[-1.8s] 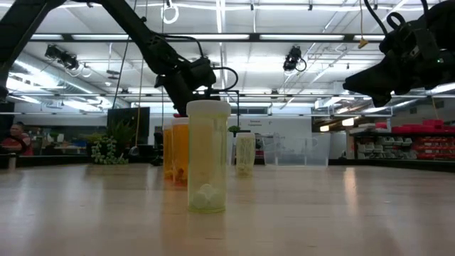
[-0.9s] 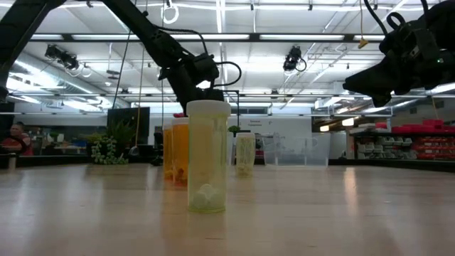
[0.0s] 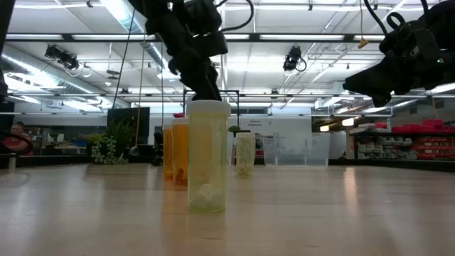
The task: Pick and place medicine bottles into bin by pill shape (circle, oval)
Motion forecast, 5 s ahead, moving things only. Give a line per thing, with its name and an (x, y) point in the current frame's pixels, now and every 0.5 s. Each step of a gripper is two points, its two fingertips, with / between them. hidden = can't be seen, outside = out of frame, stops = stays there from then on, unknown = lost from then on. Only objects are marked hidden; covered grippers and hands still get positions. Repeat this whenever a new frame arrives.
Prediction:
amber pill bottle: (172, 152) (172, 152) (172, 152) (173, 152) (174, 152) (173, 152) (172, 152) (170, 152) (174, 135) (188, 99) (197, 100)
robot's left gripper: (220, 105)/(215, 104) (202, 106)/(183, 101) (187, 107)/(161, 100) (184, 123)/(156, 122) (187, 139)/(155, 144) (196, 146)/(165, 153) (194, 161)/(162, 169) (188, 163)/(164, 169) (181, 152)/(157, 156) (193, 111)/(179, 111) (198, 110)/(190, 111)

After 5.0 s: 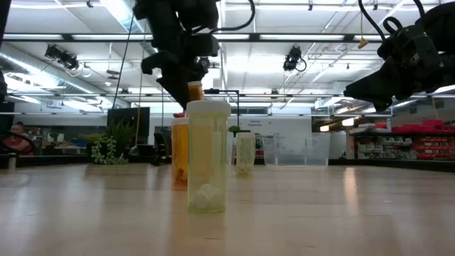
amber pill bottle: (197, 100) (201, 105) (201, 106) (204, 110) hidden hidden hidden hidden hidden hidden hidden
robot's left gripper: (198, 110)/(190, 111) (201, 111)/(197, 113) (201, 110)/(198, 113) (202, 117)/(200, 119) (201, 119)/(201, 122) (201, 128)/(201, 133) (200, 134)/(200, 139) (201, 135)/(202, 139) (201, 136)/(201, 141) (206, 132)/(206, 137) (204, 132)/(204, 137)

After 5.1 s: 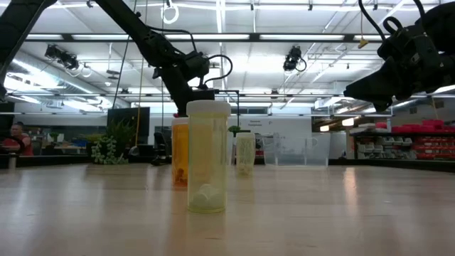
clear plastic bin: (205, 148) (205, 148) (205, 148) (205, 148) (203, 148) (197, 148) (191, 148) stops
robot's left gripper: (203, 132)/(203, 137) (201, 135)/(202, 139) (202, 134)/(203, 138) (200, 142)/(201, 147) (199, 144)/(198, 149) (197, 147)/(195, 151) (190, 151)/(187, 154) (190, 151)/(186, 155) (191, 150)/(186, 155) (190, 150)/(185, 155) (189, 136)/(184, 140)

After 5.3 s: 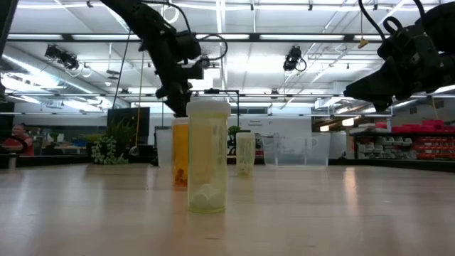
amber pill bottle: (184, 152) (184, 152) (184, 152) (184, 152) (184, 152) (184, 152) (184, 152) (184, 152) (184, 152) (188, 144) (199, 124)
robot's left gripper: (191, 117)/(188, 121) (204, 107)/(197, 106) (208, 102)/(198, 99) (208, 99)/(196, 96) (196, 99)/(184, 96) (184, 120)/(162, 116) (187, 138)/(153, 139) (199, 143)/(168, 144) (212, 153)/(182, 157) (211, 152)/(187, 156) (212, 135)/(193, 135)

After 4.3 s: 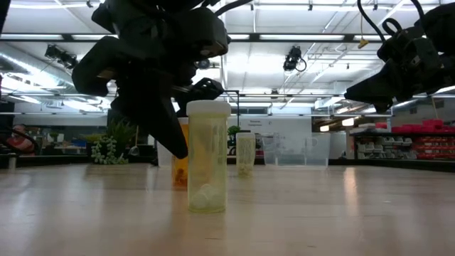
amber pill bottle: (184, 152) (194, 132) (205, 111) (208, 68) (208, 82) (190, 107) (187, 115) (184, 123) (183, 131) (182, 138) (181, 146)
robot's left gripper: (212, 152)/(184, 156) (216, 140)/(196, 140) (215, 122)/(199, 120) (218, 74)/(208, 68) (214, 83)/(210, 80) (193, 109)/(193, 109) (181, 128)/(183, 129) (186, 123)/(188, 124) (182, 125)/(183, 124) (179, 134)/(181, 132) (180, 143)/(184, 142)

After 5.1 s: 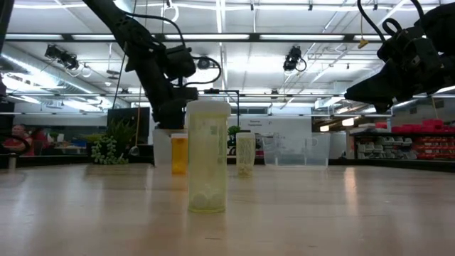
robot's left gripper: (180, 145)/(184, 145) (180, 145)/(184, 145) (180, 144)/(184, 144) (183, 136)/(187, 136) (196, 101)/(199, 99) (205, 89)/(204, 87) (194, 98)/(190, 95) (170, 127)/(165, 125) (176, 142)/(169, 140) (183, 146)/(179, 144) (183, 145)/(180, 144)

